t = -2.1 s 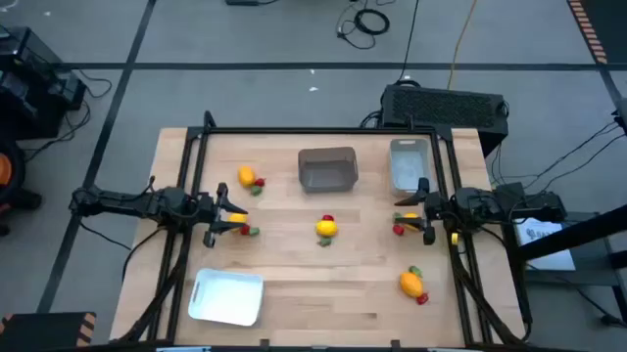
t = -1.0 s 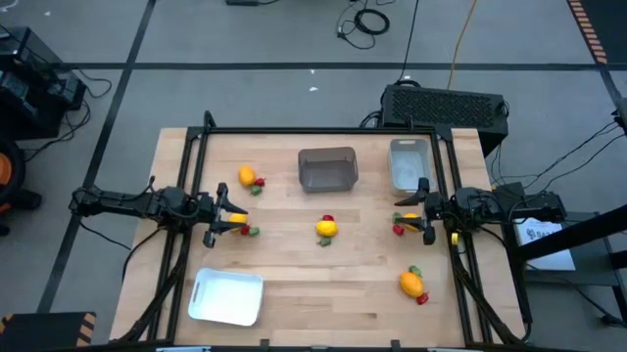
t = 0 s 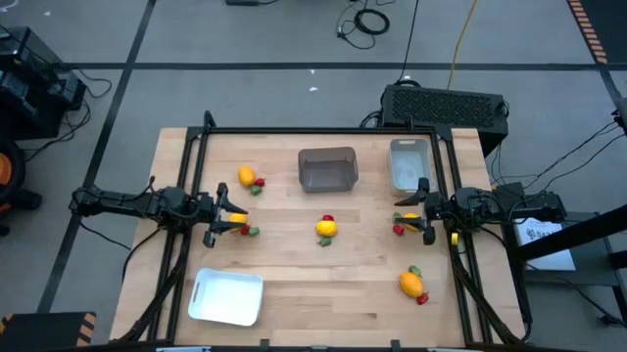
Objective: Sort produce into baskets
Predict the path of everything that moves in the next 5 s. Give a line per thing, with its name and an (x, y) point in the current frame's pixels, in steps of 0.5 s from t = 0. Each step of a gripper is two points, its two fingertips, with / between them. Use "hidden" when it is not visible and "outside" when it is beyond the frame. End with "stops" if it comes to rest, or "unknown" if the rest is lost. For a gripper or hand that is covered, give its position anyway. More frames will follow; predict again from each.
robot's left gripper: (248, 214)/(246, 225) (248, 214)/(246, 225) (248, 214)/(246, 225) (247, 211)/(245, 221) (250, 199)/(250, 209) (263, 192)/(264, 203) (271, 181)/(276, 198) (277, 182)/(282, 201) stops
robot's right gripper: (395, 218)/(394, 205) (395, 218)/(394, 205) (396, 214)/(395, 202) (398, 211)/(396, 200) (387, 211)/(386, 199) (350, 214)/(351, 200) (328, 228)/(328, 212) (325, 237)/(325, 220) (323, 235)/(324, 218) (324, 235)/(325, 221) (320, 230)/(320, 218)

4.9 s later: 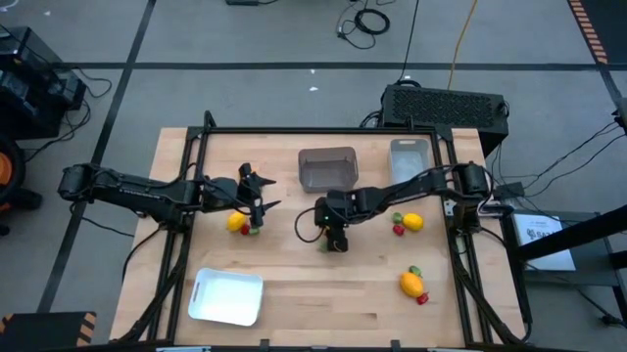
robot's right gripper: (324, 232)/(324, 221) (313, 196)/(313, 183) (317, 170)/(320, 158) (319, 170)/(323, 154) (356, 191)/(362, 175) (390, 216)/(396, 200) (414, 224)/(423, 211) (409, 227)/(417, 213) (404, 228)/(411, 214) (405, 226)/(410, 216) (387, 215)/(392, 204)

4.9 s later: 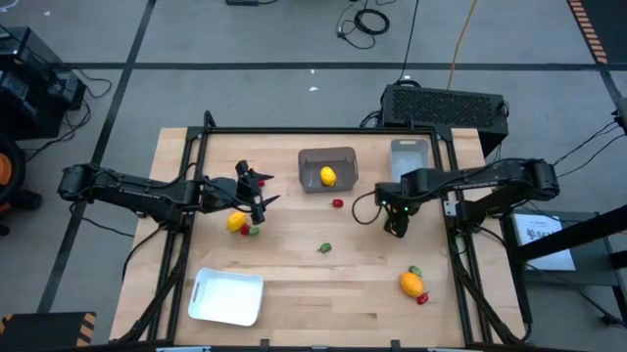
robot's left gripper: (275, 177)/(281, 195) (274, 178)/(280, 196) (272, 179)/(279, 197) (272, 177)/(279, 194) (272, 178)/(278, 196) (253, 169)/(263, 184) (209, 151)/(227, 157) (203, 150)/(222, 156) stops
robot's right gripper: (394, 219)/(400, 208) (344, 184)/(348, 172) (325, 169)/(329, 157) (321, 167)/(329, 152) (308, 163)/(316, 147) (285, 173)/(292, 156) (252, 179)/(261, 163) (242, 174)/(253, 162) (238, 174)/(250, 162) stops

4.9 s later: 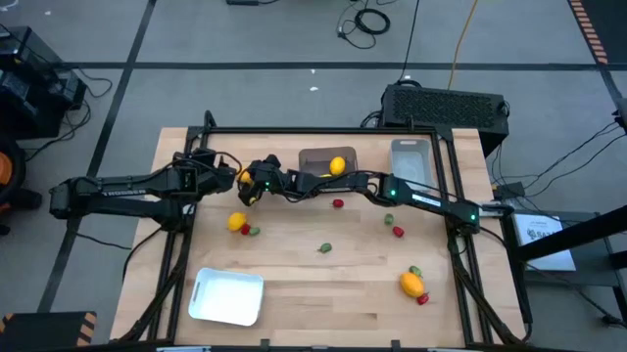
orange mango: (244, 175) (244, 175) (244, 176) (245, 178) hidden hidden hidden hidden (312, 167) stops
robot's left gripper: (204, 150)/(222, 156) (205, 151)/(223, 156) (205, 151)/(223, 156) (205, 151)/(223, 157) (206, 152)/(224, 158) (206, 152)/(224, 158) (207, 153)/(225, 160) (207, 153)/(225, 160) (208, 154)/(226, 160) (256, 166)/(266, 178) (272, 182)/(276, 199)
robot's right gripper: (238, 179)/(248, 167) (241, 182)/(251, 169) (243, 181)/(252, 170) (244, 185)/(251, 174) (269, 174)/(276, 163) (311, 170)/(316, 157) (316, 167)/(323, 153) (314, 168)/(322, 154) (327, 183)/(333, 167) (333, 228)/(337, 209) (395, 257)/(407, 242)

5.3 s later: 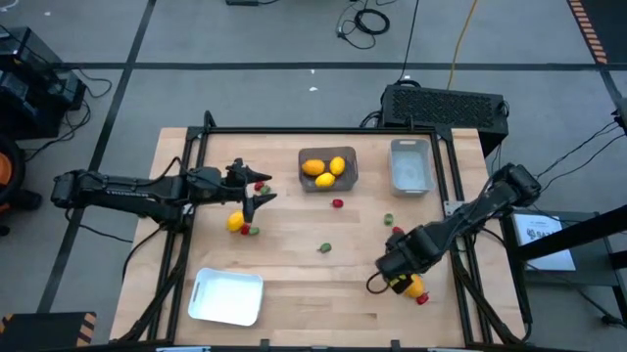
orange mango: (411, 285) (411, 285) (411, 285) (412, 285) (412, 287) (397, 278) (347, 228) hidden hidden (341, 176) hidden
robot's left gripper: (273, 178)/(277, 195) (273, 179)/(278, 196) (273, 178)/(278, 195) (272, 179)/(278, 196) (272, 178)/(278, 195) (274, 180)/(280, 197) (273, 180)/(278, 197) (260, 175)/(269, 191) (259, 176)/(268, 191) (259, 176)/(268, 191) (258, 193)/(265, 207)
robot's right gripper: (407, 279)/(422, 266) (405, 287)/(420, 272) (404, 290)/(418, 272) (406, 292)/(419, 275) (407, 293)/(417, 280) (386, 288)/(395, 275) (341, 236)/(346, 222) (329, 175)/(336, 164) (334, 174)/(342, 161) (334, 176)/(343, 162) (341, 204)/(346, 188)

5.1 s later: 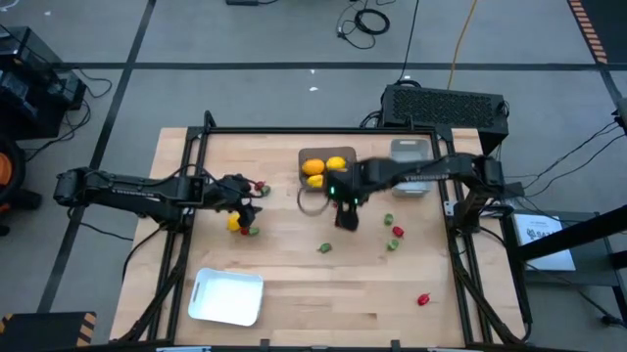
yellow lemon: (236, 221) hidden hidden hidden hidden hidden (300, 172) (318, 169) (334, 162) stops
robot's left gripper: (253, 196)/(262, 209) (232, 200)/(242, 212) (228, 211)/(238, 225) (232, 215)/(241, 230) (234, 216)/(240, 229) (235, 213)/(241, 225) (284, 178)/(289, 191) (317, 163)/(322, 175) (338, 154)/(343, 165) (333, 151)/(339, 164) (324, 151)/(331, 166)
robot's right gripper: (341, 217)/(345, 200) (320, 247)/(319, 227) (316, 255)/(315, 235) (316, 255)/(314, 235) (315, 255)/(314, 235) (320, 255)/(319, 235) (341, 247)/(343, 227) (352, 210)/(356, 191) (365, 183)/(374, 166) stops

